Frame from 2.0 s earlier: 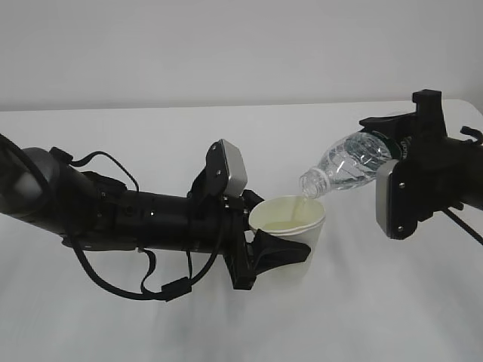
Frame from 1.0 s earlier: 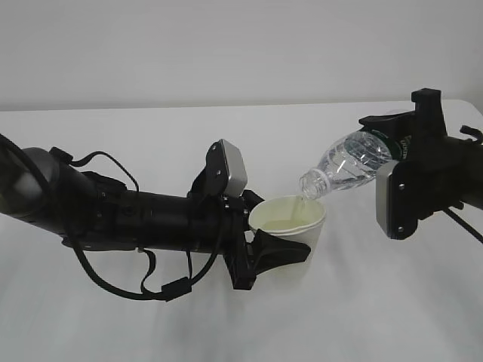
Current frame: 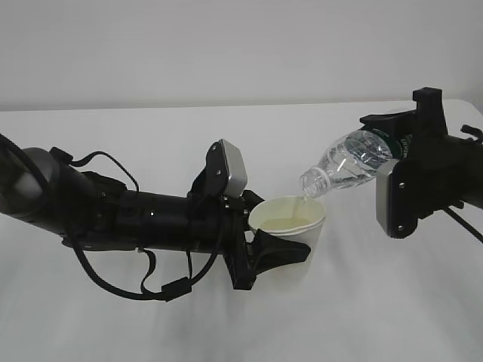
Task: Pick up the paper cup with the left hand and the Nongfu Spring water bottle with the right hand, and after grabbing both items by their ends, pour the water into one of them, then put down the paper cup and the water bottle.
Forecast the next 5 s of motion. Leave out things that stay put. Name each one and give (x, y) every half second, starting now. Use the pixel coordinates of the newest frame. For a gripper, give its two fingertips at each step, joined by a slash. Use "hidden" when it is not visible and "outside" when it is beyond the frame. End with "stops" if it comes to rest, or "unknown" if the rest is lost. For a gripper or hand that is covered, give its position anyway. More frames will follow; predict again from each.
clear water bottle with green label: (376, 149) (376, 149) (376, 148) (376, 148) (376, 148) (376, 148) (376, 148) (376, 147) (378, 146) (382, 129) (400, 112)
robot's left gripper: (291, 220)/(302, 244) (291, 220)/(302, 244) (291, 220)/(302, 244) (291, 220)/(302, 244) (291, 221)/(302, 244) (291, 221)/(301, 244) (290, 222)/(301, 245) (290, 221)/(301, 245) (292, 216)/(303, 239) (292, 214)/(303, 237) (291, 210)/(302, 234)
robot's right gripper: (366, 154)/(365, 121) (366, 154)/(365, 121) (366, 153)/(365, 121) (366, 153)/(365, 121) (366, 153)/(365, 121) (366, 153)/(365, 121) (366, 153)/(365, 121) (365, 154)/(366, 121) (364, 154)/(368, 120) (367, 138)/(381, 104) (370, 116)/(397, 86)

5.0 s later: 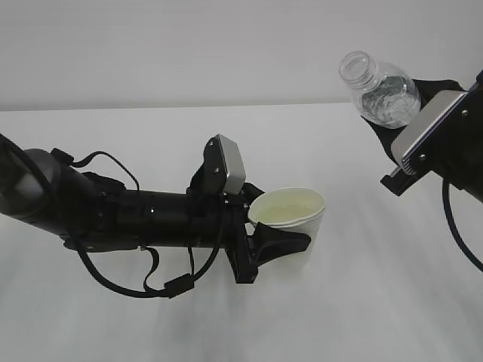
clear water bottle with green label: (400, 112) (400, 119) (401, 127) (398, 132) (385, 133) (374, 144) (369, 146) (367, 145) (365, 146) stops
robot's right gripper: (369, 116)/(396, 85) (372, 120)/(403, 97) (368, 144)/(398, 128) (369, 151)/(399, 140) (359, 152)/(386, 144) (348, 163)/(374, 158) (345, 161)/(370, 156) (343, 160)/(367, 156) (340, 163)/(369, 157) (334, 165)/(366, 157) (337, 161)/(370, 153)

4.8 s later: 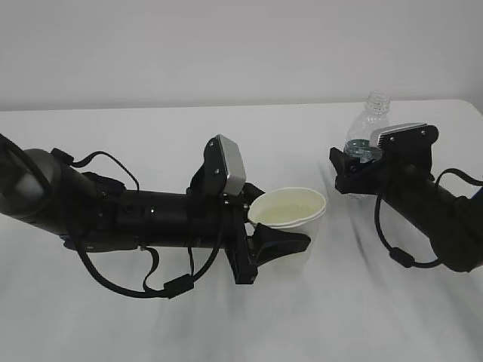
white paper cup: (288, 227) (288, 227) (284, 218) (275, 202) (252, 187) (224, 191) (200, 186) (175, 172) (152, 159) (141, 151) (136, 157)
robot's left gripper: (291, 210)/(302, 234) (291, 210)/(302, 234) (289, 205)/(301, 228) (276, 189)/(291, 208) (250, 175)/(265, 190) (226, 178)/(241, 192) (188, 175)/(203, 187) (164, 164)/(180, 174) (150, 153)/(168, 162) (136, 146)/(156, 154) (131, 152)/(151, 158)
robot's right gripper: (335, 156)/(368, 148) (343, 167)/(378, 158) (355, 178)/(391, 168) (369, 170)/(409, 159) (366, 173)/(405, 161) stops

